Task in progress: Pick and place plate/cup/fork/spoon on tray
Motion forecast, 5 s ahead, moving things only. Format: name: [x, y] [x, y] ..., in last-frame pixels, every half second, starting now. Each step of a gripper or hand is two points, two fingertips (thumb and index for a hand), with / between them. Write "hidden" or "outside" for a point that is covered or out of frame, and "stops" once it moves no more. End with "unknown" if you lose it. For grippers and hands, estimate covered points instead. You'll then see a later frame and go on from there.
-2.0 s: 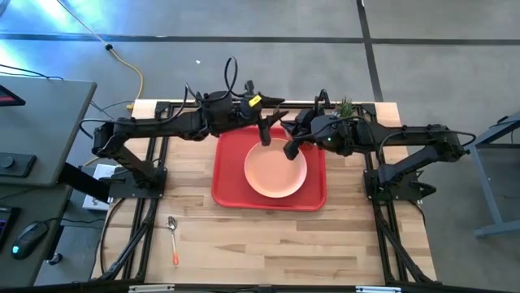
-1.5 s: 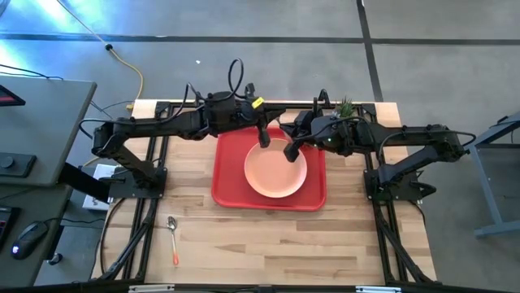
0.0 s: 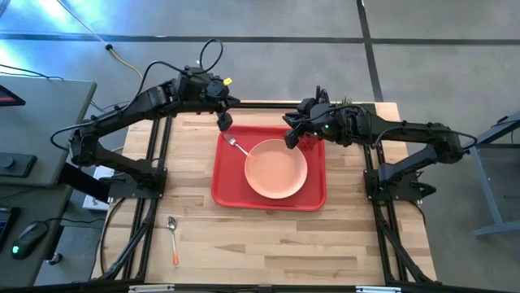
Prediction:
fork with orange handle: [239, 146] [239, 146] [239, 146] [239, 146] [239, 146] [239, 146] [239, 146] [239, 146] [240, 145] [253, 125] [257, 91]
robot's left gripper: [239, 102]/[239, 102] [246, 92]/[246, 92] [242, 89]/[244, 92] [219, 95]/[223, 100] [207, 81]/[212, 86] [202, 80]/[206, 84] [196, 80]/[201, 85] [197, 80]/[201, 85] [198, 77]/[202, 82] [200, 79]/[204, 83] [220, 77]/[223, 81]
robot's right gripper: [283, 118]/[285, 116] [280, 111]/[282, 110] [282, 117]/[286, 114] [254, 140]/[258, 137] [236, 148]/[240, 143] [238, 150]/[240, 147] [239, 137]/[240, 136] [241, 150]/[245, 146] [244, 148]/[244, 148] [249, 123]/[249, 123] [260, 99]/[260, 99]

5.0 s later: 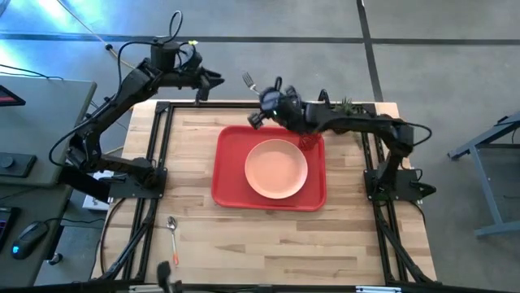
fork with orange handle: [257, 91] [263, 95] [260, 99] [258, 103] [241, 120] [230, 163] stops
robot's left gripper: [220, 77]/[223, 81] [251, 76]/[252, 82] [255, 74]/[256, 75] [253, 83]/[253, 83] [236, 112]/[236, 112] [234, 141]/[234, 141] [231, 146]/[232, 147] [221, 139]/[225, 143] [208, 128]/[213, 131] [196, 157]/[201, 160] [191, 192]/[197, 194]
robot's right gripper: [260, 99]/[260, 99] [266, 99]/[266, 99] [264, 100]/[264, 99] [263, 106]/[267, 104] [268, 104]/[270, 102] [272, 110]/[274, 108] [272, 113]/[274, 112] [272, 109]/[274, 108] [275, 121]/[276, 120] [267, 141]/[267, 141] [284, 131]/[284, 131]

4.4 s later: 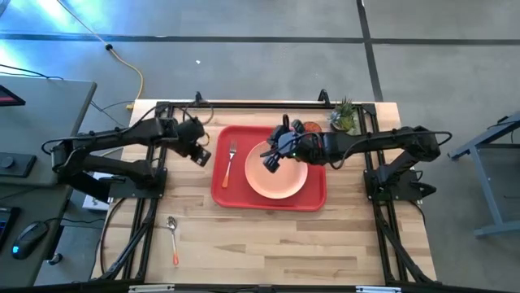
spoon with orange handle: [173, 240] [173, 240] [173, 240] [173, 240] [174, 238] [189, 213] [212, 179] [224, 175] [235, 170] [241, 168] [241, 168]
robot's left gripper: [197, 151]/[202, 154] [195, 183]/[201, 186] [174, 233]/[180, 235] [167, 234]/[173, 237] [171, 234]/[174, 236] [191, 220]/[192, 220] [225, 166]/[225, 166] [238, 151]/[238, 151] [241, 163]/[242, 164] [239, 144]/[242, 145] [228, 113]/[228, 115]
robot's right gripper: [267, 140]/[267, 139] [280, 134]/[280, 134] [292, 121]/[292, 121] [287, 125]/[287, 125] [286, 133]/[286, 133] [288, 135]/[288, 135] [288, 137]/[288, 137] [293, 151]/[293, 151] [301, 151]/[301, 151] [308, 142]/[308, 142] [290, 156]/[290, 156]

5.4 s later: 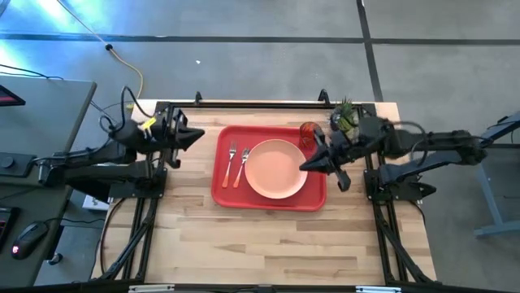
robot's left gripper: [206, 131]/[206, 131] [211, 143]/[211, 143] [208, 135]/[208, 135] [208, 139]/[208, 139] [210, 147]/[210, 147] [209, 146]/[209, 146] [212, 150]/[212, 150] [212, 153]/[212, 153] [212, 156]/[212, 156] [213, 162]/[213, 162] [213, 162]/[213, 162]
robot's right gripper: [301, 166]/[301, 166] [297, 161]/[297, 161] [316, 169]/[316, 169] [324, 170]/[324, 170] [336, 171]/[336, 171] [331, 173]/[331, 173] [337, 174]/[337, 174] [335, 176]/[335, 176] [331, 174]/[331, 174] stops

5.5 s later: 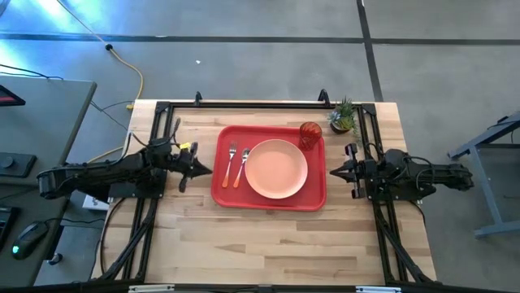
robot's left gripper: [213, 171]/[213, 171] [212, 170]/[212, 170] [205, 152]/[205, 152] [207, 164]/[207, 164] [205, 166]/[205, 166] [195, 164]/[195, 164] [205, 163]/[205, 163] stops

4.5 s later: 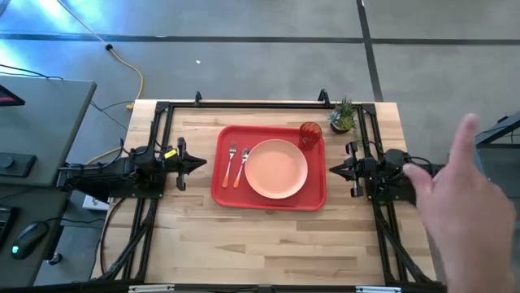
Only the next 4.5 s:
human hand: [406, 168]/[472, 117] outside outside outside outside outside [0, 276]/[16, 252] [3, 257]/[25, 233] [5, 252]/[28, 226] [5, 253]/[27, 226]

